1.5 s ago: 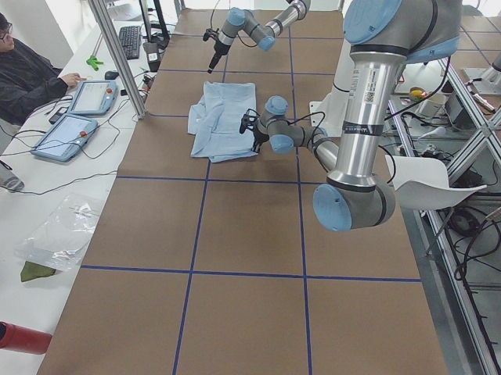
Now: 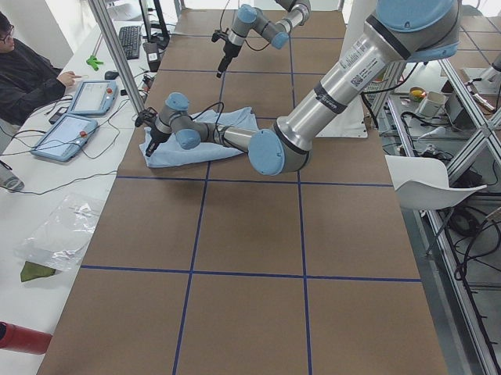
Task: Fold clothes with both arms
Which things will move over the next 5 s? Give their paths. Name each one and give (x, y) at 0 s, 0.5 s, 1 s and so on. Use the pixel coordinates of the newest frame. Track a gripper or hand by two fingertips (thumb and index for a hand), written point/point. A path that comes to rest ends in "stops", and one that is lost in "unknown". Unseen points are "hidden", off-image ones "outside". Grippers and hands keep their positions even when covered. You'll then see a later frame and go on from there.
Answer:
seated person's hand: (74, 73)/(81, 77) (71, 75)/(78, 79) (68, 77)/(75, 81) (64, 80)/(72, 86) (60, 82)/(67, 89) (55, 84)/(62, 91) (51, 86)/(56, 94) (52, 86)/(58, 93) (54, 84)/(61, 91) (57, 80)/(66, 87) (63, 76)/(72, 84)
robot's left gripper: (149, 156)/(150, 154) (152, 163)/(164, 151) (160, 160)/(172, 147) (163, 159)/(174, 145) (165, 160)/(175, 145) stops
robot's right gripper: (219, 78)/(224, 71) (223, 84)/(230, 77) (231, 102)/(241, 95) (237, 113)/(248, 107) (242, 117)/(252, 111) (244, 117)/(253, 111) (246, 117)/(252, 113) (246, 117)/(253, 112) (246, 117)/(254, 112) (247, 118)/(255, 113) (250, 117)/(252, 116)

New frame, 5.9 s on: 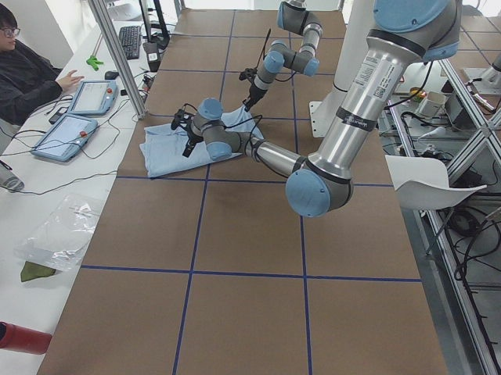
light blue shirt: (201, 141) (201, 141) (201, 141) (201, 141) (201, 141) (207, 137) (213, 132) (225, 126) (239, 120) (251, 119) (249, 120)
seated person's hand: (76, 70)/(84, 77) (76, 68)/(84, 74) (78, 66)/(86, 72) (83, 64)/(92, 71) (88, 65)/(96, 72) (91, 64)/(99, 71) (94, 64)/(102, 70) (95, 62)/(103, 66) (95, 62)/(103, 66) (94, 66)/(101, 72) (92, 69)/(99, 74)
robot's left gripper: (190, 154)/(198, 137) (236, 151)/(240, 133) (255, 151)/(256, 138) (262, 150)/(262, 139) (262, 147)/(262, 138) (262, 142)/(262, 142) (264, 127)/(264, 127) (281, 106)/(281, 106) (304, 87)/(304, 87) (294, 93)/(294, 93) (263, 99)/(263, 99)
robot's right gripper: (246, 110)/(246, 110) (244, 108)/(244, 108) (243, 107)/(243, 107) (243, 107)/(243, 107) (243, 107)/(243, 107) (243, 107)/(243, 107) (249, 97)/(249, 97) (274, 79)/(274, 79) (292, 68)/(292, 68) (277, 75)/(277, 75) (251, 80)/(251, 80)

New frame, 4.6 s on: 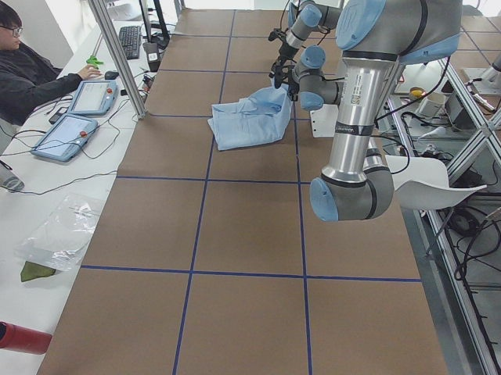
light blue shirt: (253, 119) (248, 121) (242, 123) (236, 124) stops
seated person's hand: (94, 66)/(101, 73) (91, 70)/(98, 75) (88, 74)/(95, 77) (85, 75)/(92, 77) (87, 75)/(94, 76) (86, 76)/(93, 77) (81, 78)/(88, 79) (81, 74)/(89, 77) (83, 69)/(91, 74) (85, 66)/(93, 72) (86, 64)/(95, 71)
robot's left gripper: (289, 94)/(289, 94) (256, 101)/(256, 101) (228, 116)/(228, 116) (212, 132)/(212, 131) (203, 139)/(207, 131) (214, 140)/(222, 125) (221, 147)/(232, 133) (207, 177)/(223, 163) (212, 230)/(226, 208) (213, 255)/(220, 228) (244, 268)/(246, 239)
robot's right gripper: (271, 77)/(271, 77) (247, 80)/(247, 80) (226, 90)/(226, 90) (213, 98)/(213, 98) (207, 100)/(211, 95) (205, 87)/(211, 78) (210, 47)/(212, 37) (220, 10)/(218, 2) (245, 4)/outside (253, 5)/outside (253, 5)/outside

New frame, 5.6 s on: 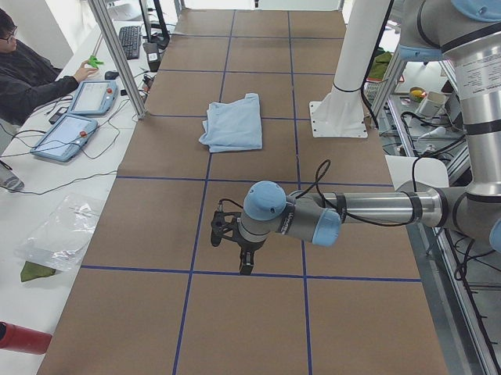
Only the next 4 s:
seated person's hand: (87, 62)/(98, 70) (94, 58)/(103, 66) (101, 54)/(109, 63) (102, 56)/(110, 63) (102, 58)/(109, 65) (99, 60)/(106, 66) (97, 60)/(103, 66) (95, 59)/(100, 66) (90, 61)/(97, 68)
robot's left gripper: (243, 268)/(245, 239) (242, 270)/(249, 243) (244, 271)/(252, 244) (244, 269)/(251, 242) (244, 269)/(251, 243) (244, 269)/(251, 243) (245, 272)/(252, 245) stops

